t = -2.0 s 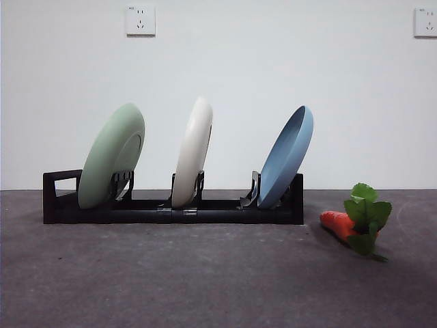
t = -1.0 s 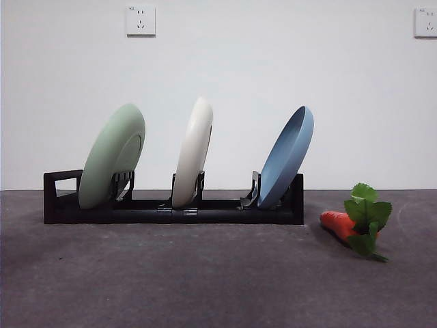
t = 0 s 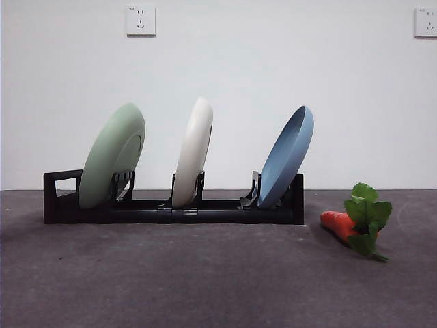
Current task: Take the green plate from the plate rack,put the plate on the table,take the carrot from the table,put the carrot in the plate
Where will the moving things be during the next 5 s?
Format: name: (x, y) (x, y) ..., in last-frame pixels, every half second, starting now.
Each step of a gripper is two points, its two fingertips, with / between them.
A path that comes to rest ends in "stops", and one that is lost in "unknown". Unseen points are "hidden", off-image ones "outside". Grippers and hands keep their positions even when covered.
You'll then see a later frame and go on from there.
green plate: (112, 156) (112, 156) (112, 156) (113, 151) (121, 116) (87, 45) (151, 80) (173, 224) (188, 246) stops
left gripper: outside (90, 100)/(132, 87) (115, 127)/(143, 123) (128, 122)/(136, 123) (132, 87)/(140, 89) outside (203, 94)/(205, 105) (179, 219)/(185, 235) (187, 227)/(200, 268) (266, 169)/(255, 168) outside

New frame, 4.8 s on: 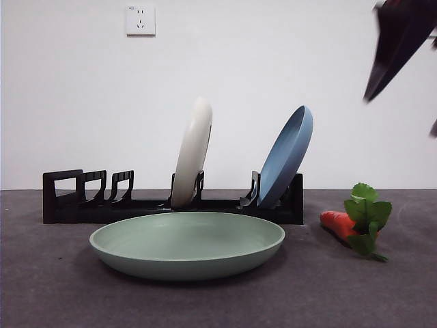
orange carrot with green leaves: (358, 223) (358, 223) (360, 223) (364, 169) (279, 157) (215, 199) (201, 228) (197, 230) stops
right gripper: (366, 101)/(432, 135) (317, 201)/(379, 207) (332, 228)/(372, 225) (335, 183)/(369, 177) (246, 170)/(281, 166) (182, 213)/(220, 210) (166, 197)/(227, 209) (224, 83)/(307, 127) outside outside outside

